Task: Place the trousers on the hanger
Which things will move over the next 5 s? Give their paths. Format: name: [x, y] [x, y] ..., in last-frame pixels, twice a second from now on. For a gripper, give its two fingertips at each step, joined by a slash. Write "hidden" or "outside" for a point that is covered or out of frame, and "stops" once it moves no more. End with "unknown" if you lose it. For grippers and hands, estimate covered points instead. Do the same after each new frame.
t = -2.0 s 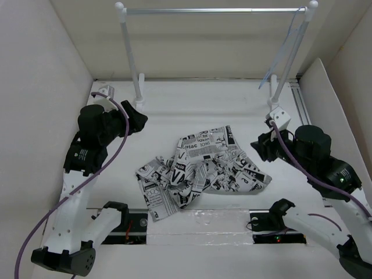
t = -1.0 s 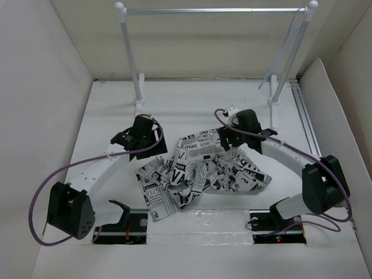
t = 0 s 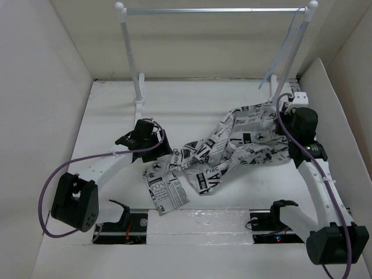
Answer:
newspaper-print trousers: [227, 148] [226, 155] [227, 157] [224, 141] [229, 155] [233, 144] [234, 140] [234, 140] [235, 140] [230, 134] [211, 138]
robot's left gripper: [157, 158]/[172, 153] [151, 170]/[165, 160] [155, 180]/[164, 173] [130, 96]/[131, 94] [67, 92]/[69, 90] [125, 91]/[133, 87] [149, 139]/[161, 136] [177, 160]/[193, 156] [189, 156]/[191, 155] [190, 138]/[192, 137] [141, 146]/[142, 145]
robot's right gripper: [277, 120]/[277, 120] [277, 123]/[277, 123] [273, 123]/[273, 123] [272, 126]/[272, 126] [309, 125]/[309, 125] [290, 116]/[294, 117] [271, 127]/[271, 127] [225, 167]/[237, 156] [243, 167]/[259, 165] [243, 166]/[259, 166] [252, 152]/[270, 152]

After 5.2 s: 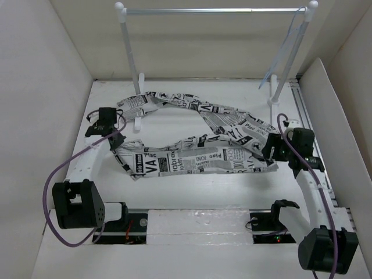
newspaper-print trousers: [204, 139] [199, 138] [197, 139] [195, 145] [196, 151] [195, 151] [202, 152] [208, 153] stops
robot's left gripper: [118, 145]/[120, 144] [118, 124]/[119, 123] [118, 122]/[120, 121] [100, 113]/[110, 107] [160, 124]/[176, 122] [178, 170]/[192, 172] [201, 185]/[216, 188] [182, 142]/[197, 137] [124, 138]/[130, 126] [128, 125]/[128, 124] [104, 102]/[105, 100]
robot's right gripper: [263, 150]/[278, 152] [267, 161]/[278, 166] [269, 167]/[269, 167] [245, 190]/[253, 188] [270, 153]/[288, 158] [275, 157]/[276, 158] [283, 108]/[294, 112] [257, 142]/[257, 142] [232, 173]/[239, 169] [229, 175]/[240, 169] [236, 168]/[253, 164]

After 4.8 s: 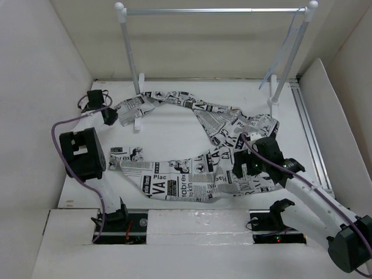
robot's left gripper: [116, 118]/[117, 117] [103, 108]/[109, 98] [116, 123]/[123, 116] [121, 123]/[127, 118] [119, 117]/[120, 116] [104, 88]/[105, 86] [94, 64]/[96, 63] [90, 108]/[91, 107] [77, 124]/[78, 122] [88, 121]/[89, 120] [89, 122]/[90, 121]
robot's right gripper: [233, 171]/[249, 166] [236, 167]/[251, 162] [233, 169]/[247, 162] [231, 165]/[246, 158] [235, 162]/[250, 156] [246, 156]/[264, 152] [248, 151]/[265, 148] [250, 148]/[268, 145] [270, 142]/[288, 147] [266, 132]/[278, 136] [271, 132]/[271, 132]

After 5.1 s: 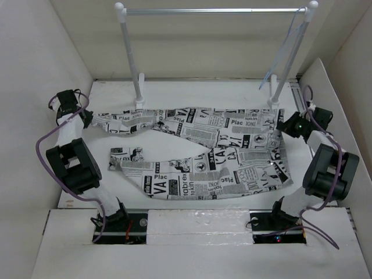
newspaper-print trousers: [207, 153] [218, 144] [217, 145] [217, 145] [217, 145] [213, 143] [210, 144] stops
robot's left gripper: [89, 121]/[90, 120] [94, 124]/[94, 122] [91, 132]/[99, 119] [115, 162]/[120, 153] [120, 168]/[126, 158] [121, 124]/[122, 123] [118, 159]/[120, 157] [101, 157]/[112, 137] [102, 161]/[116, 142] [116, 165]/[128, 155] [117, 157]/[121, 155]
robot's right gripper: [277, 128]/[277, 128] [296, 119]/[305, 125] [262, 109]/[263, 109] [207, 160]/[210, 156] [212, 165]/[218, 158] [224, 176]/[233, 170] [223, 172]/[232, 166] [231, 172]/[242, 165] [232, 172]/[243, 164] [220, 167]/[225, 161] [221, 168]/[228, 159]

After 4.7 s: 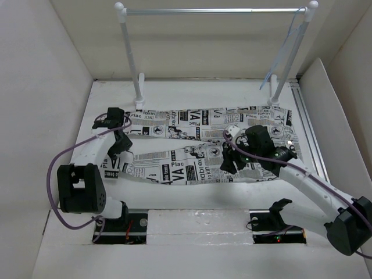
robot's left gripper: [116, 157]/[125, 150] [118, 159]/[119, 158] [115, 123]/[125, 119] [110, 138]/[120, 132] [121, 146]/[130, 142] [124, 142]/[125, 141] [107, 130]/[108, 129] [97, 143]/[99, 142] [95, 133]/[97, 132] [101, 124]/[113, 115] [143, 133]/[144, 132]
robot's right gripper: [220, 168]/[227, 160] [223, 166]/[231, 157] [226, 165]/[236, 156] [232, 163]/[233, 163] [227, 169]/[234, 162] [227, 169]/[233, 162] [226, 174]/[232, 167] [223, 178]/[228, 169] [232, 164]/[232, 164] [250, 149]/[267, 148] [284, 167]/[294, 176]

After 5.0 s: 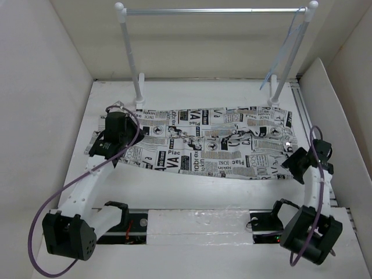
newspaper-print trousers: [203, 142] [203, 142] [203, 140] [203, 140] [203, 140] [205, 134] [206, 125] [204, 121] stops
robot's left gripper: [143, 133]/[144, 132] [130, 142]/[138, 137] [101, 153]/[106, 145] [95, 165]/[99, 156] [95, 157]/[96, 156] [82, 143]/[82, 142] [81, 119]/[82, 118] [94, 107]/[95, 105] [81, 105]/[82, 103] [92, 108]/[94, 106] [94, 123]/[100, 115]
robot's right gripper: [284, 167]/[294, 176] [291, 169]/[293, 172] [294, 165]/[294, 165] [292, 162]/[292, 163] [293, 160]/[294, 160] [297, 159]/[298, 159] [302, 119]/[303, 119] [289, 93]/[301, 98] [286, 97]/[298, 103] [285, 95]/[296, 101] [291, 114]/[294, 116]

